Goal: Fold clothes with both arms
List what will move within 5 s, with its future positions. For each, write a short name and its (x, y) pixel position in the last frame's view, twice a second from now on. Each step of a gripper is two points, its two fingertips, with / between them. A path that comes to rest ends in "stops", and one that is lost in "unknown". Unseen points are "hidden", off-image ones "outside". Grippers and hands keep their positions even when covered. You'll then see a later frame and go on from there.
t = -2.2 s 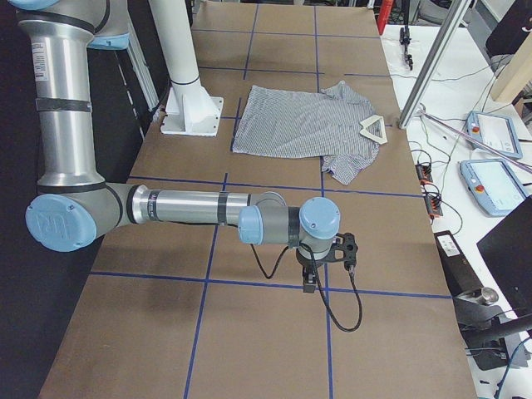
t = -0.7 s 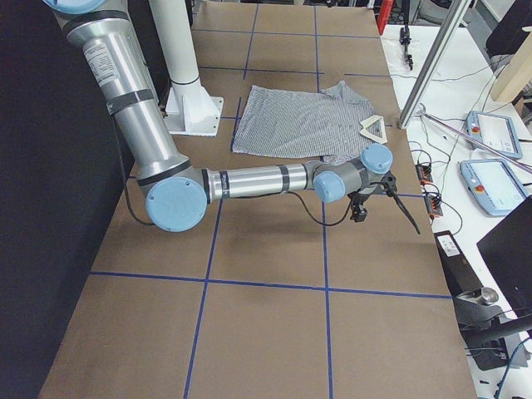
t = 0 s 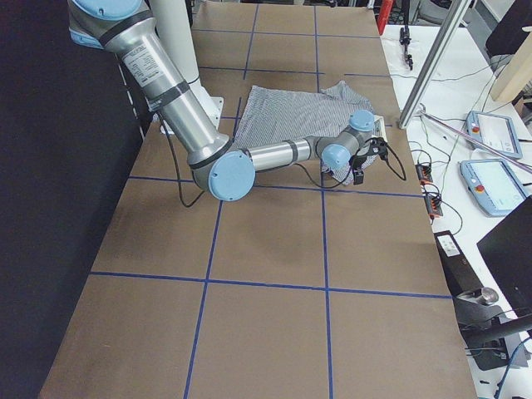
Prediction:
robot's right gripper: (351, 166)/(356, 184) (348, 166)/(352, 183) (342, 171)/(345, 188) (341, 173)/(344, 189) (343, 175)/(345, 188) (345, 179)/(346, 183) (346, 180)/(346, 180) (347, 178)/(347, 179) (346, 173)/(348, 186) (344, 174)/(347, 189) (345, 183)/(345, 184)

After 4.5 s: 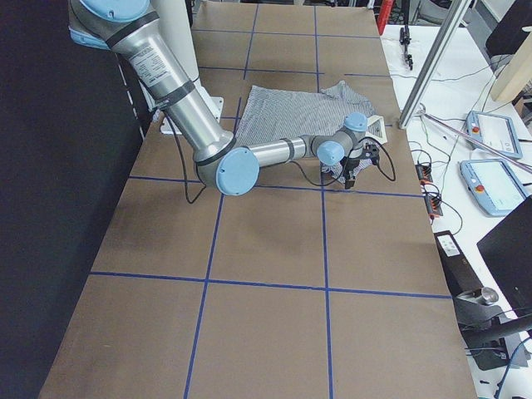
robot's left gripper: (338, 2)/(333, 8) (339, 2)/(333, 8) (339, 2)/(334, 7) (339, 2)/(334, 7) (339, 2)/(334, 7) (339, 2)/(334, 7) (339, 2)/(334, 7) (339, 2)/(334, 7) (339, 12)/(336, 17) (335, 41)/(337, 47) (333, 65)/(338, 73)
robot's right gripper: (344, 174)/(347, 189) (345, 183)/(345, 184) (347, 176)/(347, 176) (347, 156)/(347, 156) (342, 134)/(342, 135) (346, 131)/(346, 131) (350, 132)/(350, 132) (350, 124)/(352, 131) (342, 110)/(342, 124) (332, 122)/(334, 137) (324, 130)/(327, 147)

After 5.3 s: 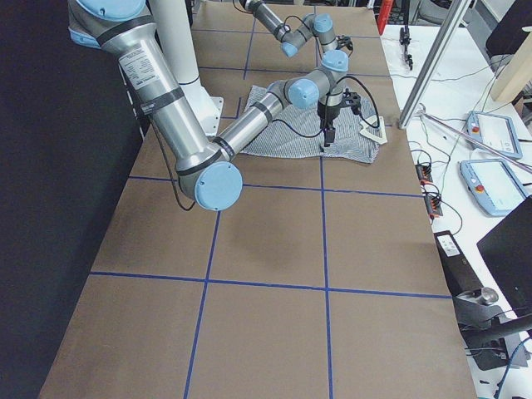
robot's left gripper: (336, 72)/(341, 80) (340, 76)/(346, 85) (338, 79)/(343, 89) (338, 81)/(343, 89) (339, 80)/(344, 88) (340, 79)/(345, 87) (341, 81)/(345, 87) (343, 84)/(343, 85) (344, 82)/(344, 82) (345, 89)/(345, 89) (344, 103)/(345, 103)

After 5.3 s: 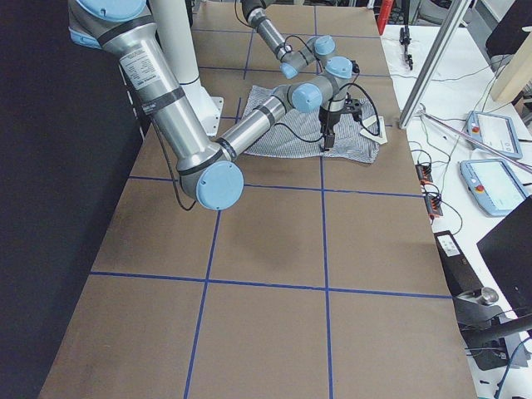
robot's left gripper: (346, 106)/(346, 106) (347, 106)/(350, 108) (344, 101)/(349, 107) (325, 86)/(327, 92) (310, 62)/(309, 69) (308, 59)/(307, 65) stops
robot's right gripper: (322, 134)/(325, 150) (322, 134)/(326, 151) (322, 136)/(326, 153) (311, 135)/(312, 153) (280, 129)/(276, 146) (255, 135)/(249, 151) (245, 141)/(239, 156) (240, 142)/(234, 156) (237, 146)/(233, 155) (235, 150)/(234, 150) (237, 144)/(237, 145)

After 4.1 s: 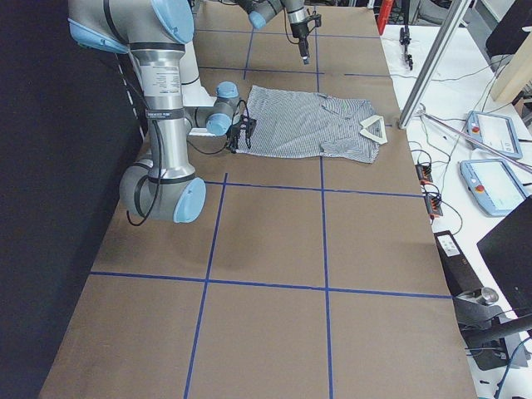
striped polo shirt: (309, 125) (310, 125) (310, 125) (311, 125) (311, 125) (312, 125) (312, 125) (312, 125) (312, 124) (308, 123) (297, 120)
robot's left gripper: (308, 59)/(307, 65) (308, 59)/(307, 65) (302, 60)/(304, 66) (276, 68)/(281, 74) (254, 79)/(260, 87) (252, 83)/(258, 91) (253, 84)/(258, 91) (255, 87)/(256, 90) (255, 88)/(255, 88) (254, 84)/(254, 84) (238, 76)/(238, 76)
robot's right gripper: (236, 147)/(233, 154) (234, 149)/(234, 150) (238, 143)/(237, 143) (242, 136)/(241, 136) (243, 133)/(243, 134) (243, 133)/(243, 133) (244, 132)/(244, 133) (244, 132)/(244, 132) (244, 132)/(244, 132) (244, 129)/(244, 130) (234, 128)/(234, 128)

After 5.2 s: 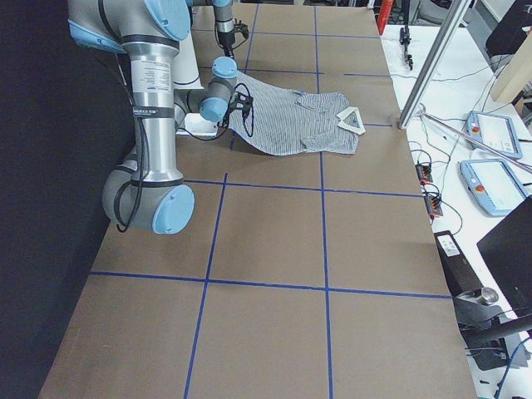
striped polo shirt: (293, 119) (297, 120) (302, 121) (307, 121) (312, 121) (317, 121) stops
robot's left gripper: (233, 71)/(233, 71) (231, 67)/(231, 67) (250, 65)/(250, 65) (279, 64)/(279, 64) (307, 70)/(308, 70) (328, 76)/(328, 76) (334, 80)/(334, 80) (336, 80)/(336, 80) (337, 80)/(337, 80) (336, 80)/(338, 82) (332, 75)/(338, 83)
robot's right gripper: (227, 127)/(227, 127) (218, 124)/(218, 124) (243, 123)/(243, 124) (285, 126)/(285, 127) (320, 134)/(320, 134) (342, 145)/(342, 145) (346, 143)/(346, 144) (347, 144)/(347, 144) (347, 142)/(347, 143) (346, 140)/(346, 145) (343, 130)/(341, 146)

